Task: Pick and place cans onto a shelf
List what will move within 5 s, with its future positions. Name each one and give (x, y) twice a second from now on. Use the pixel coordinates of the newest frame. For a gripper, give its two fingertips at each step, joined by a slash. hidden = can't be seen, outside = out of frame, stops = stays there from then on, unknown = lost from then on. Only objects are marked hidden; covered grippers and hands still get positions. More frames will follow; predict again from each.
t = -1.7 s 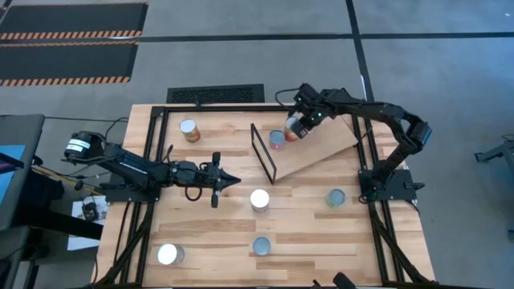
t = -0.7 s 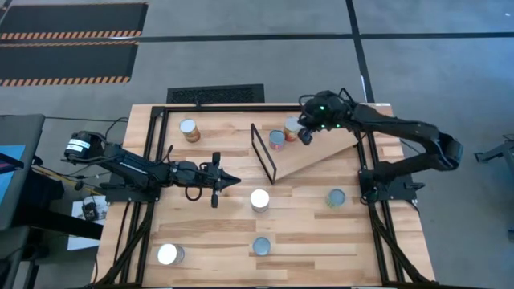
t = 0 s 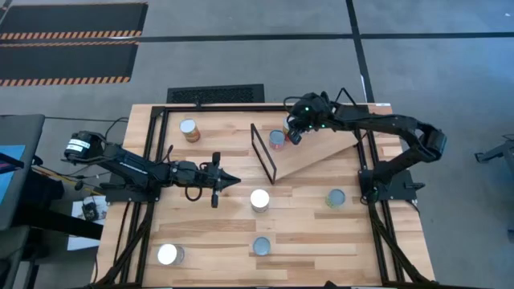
tall beige can: (259, 201) (259, 201) (259, 201) (259, 201) (259, 201) (259, 201) (260, 201) (263, 202) (275, 208) (317, 183) hidden
robot's right gripper: (290, 124)/(290, 123) (294, 121)/(295, 120) (289, 123)/(289, 123) (290, 123)/(290, 123) (283, 118)/(284, 117) (267, 189)/(267, 187) (263, 210)/(261, 200) (263, 206)/(263, 203) (273, 212)/(273, 211) (316, 176)/(316, 176) (330, 126)/(330, 126)

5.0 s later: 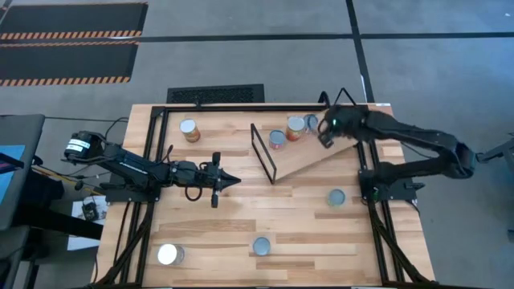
robot's left gripper: (241, 181)/(241, 181) (241, 180)/(241, 180) (241, 180)/(241, 180) (241, 180)/(241, 180) (241, 180)/(241, 180) (241, 181)/(241, 181) (241, 182)/(241, 182) (236, 162)/(236, 162) (200, 135)/(201, 137) (193, 128)/(197, 135) (192, 129)/(194, 131)
robot's right gripper: (330, 123)/(330, 123) (325, 113)/(325, 113) (322, 112)/(323, 111) (320, 113)/(323, 110) (318, 108)/(322, 104) (315, 110)/(316, 110) (302, 146)/(302, 146) (307, 174)/(307, 174) stops

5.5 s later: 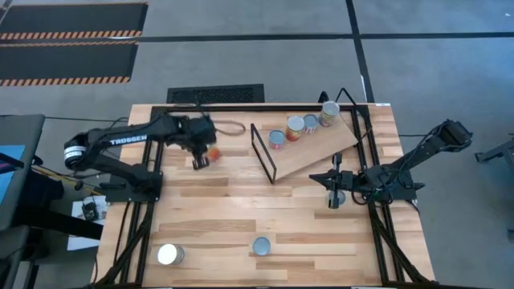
tall orange can: (210, 149) (252, 191) (274, 200) (279, 200) (279, 200) (279, 200) (279, 200) (279, 200) (279, 199) (289, 195) (303, 165)
robot's left gripper: (206, 148)/(206, 148) (244, 197)/(244, 197) (272, 206)/(272, 206) (276, 204)/(276, 205) (275, 206)/(275, 209) (261, 222)/(261, 222) (242, 198)/(242, 198) (241, 184)/(241, 184) stops
robot's right gripper: (310, 176)/(310, 176) (310, 176)/(310, 176) (310, 176)/(310, 176) (310, 176)/(310, 176) (310, 176)/(310, 176) (307, 179)/(307, 179) (289, 192)/(289, 191) (282, 211)/(282, 203) (283, 205)/(283, 201) (288, 201)/(288, 201) (300, 157)/(300, 156)

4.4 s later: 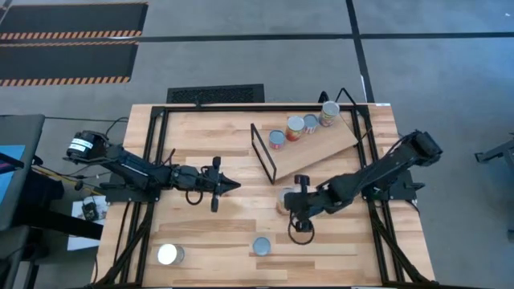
tall orange can: (286, 201) (300, 171) (311, 146) (308, 142) stops
short green can: hidden hidden (336, 198) (336, 198) (336, 198) hidden hidden (337, 197) (325, 183) hidden hidden
robot's right gripper: (286, 205)/(286, 205) (299, 163)/(300, 163) (301, 148)/(301, 147) (302, 145)/(302, 144) (303, 142)/(305, 139) (304, 177)/(305, 176) (330, 204)/(332, 200) (337, 206)/(340, 199) (327, 190)/(328, 189) (325, 144)/(325, 144) (319, 142)/(320, 142)

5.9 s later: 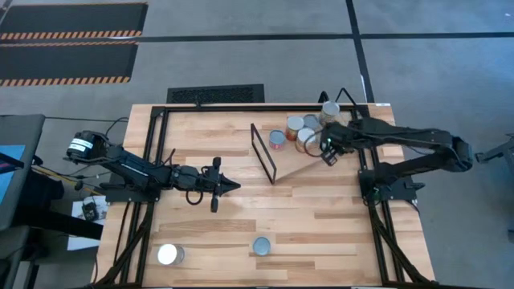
robot's left gripper: (241, 186)/(241, 186) (241, 186)/(241, 186) (241, 186)/(241, 186) (241, 186)/(241, 186) (241, 189)/(241, 189) (240, 203)/(240, 203) (214, 213)/(214, 214) (192, 237)/(192, 237) (179, 250)/(184, 256) (172, 255)/(179, 261) (171, 257)/(177, 263)
robot's right gripper: (335, 145)/(335, 144) (330, 148)/(331, 147) (326, 143)/(326, 143) (320, 149)/(320, 148) (300, 198)/(300, 198) (278, 220)/(278, 220) (286, 188)/(286, 188) (288, 185)/(288, 185) (290, 189)/(290, 189) stops

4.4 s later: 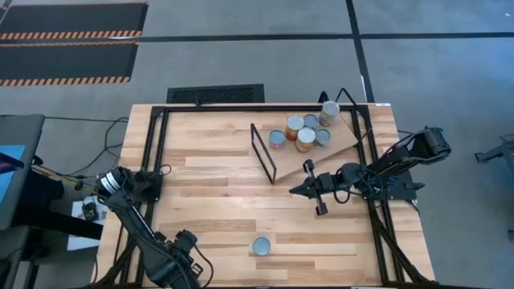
tall pale grey can: hidden hidden (184, 245) (202, 235) (231, 218) (261, 202) (267, 199) stops
robot's left gripper: (174, 253)/(181, 259) (171, 257)/(177, 263) (175, 256)/(176, 257) (217, 218)/(217, 218) (262, 198)/(262, 198) (267, 203)/(267, 203) (269, 207)/(269, 211) (263, 220)/(263, 220) (245, 213)/(245, 213) (222, 192)/(222, 192) (217, 189)/(217, 189)
robot's right gripper: (290, 191)/(290, 191) (290, 192)/(290, 191) (290, 192)/(290, 191) (290, 192)/(290, 192) (292, 201)/(292, 201) (293, 200)/(293, 200) (293, 200)/(293, 200) (290, 201)/(290, 201) (278, 207)/(278, 206) (272, 203)/(272, 203) (272, 199)/(272, 196)

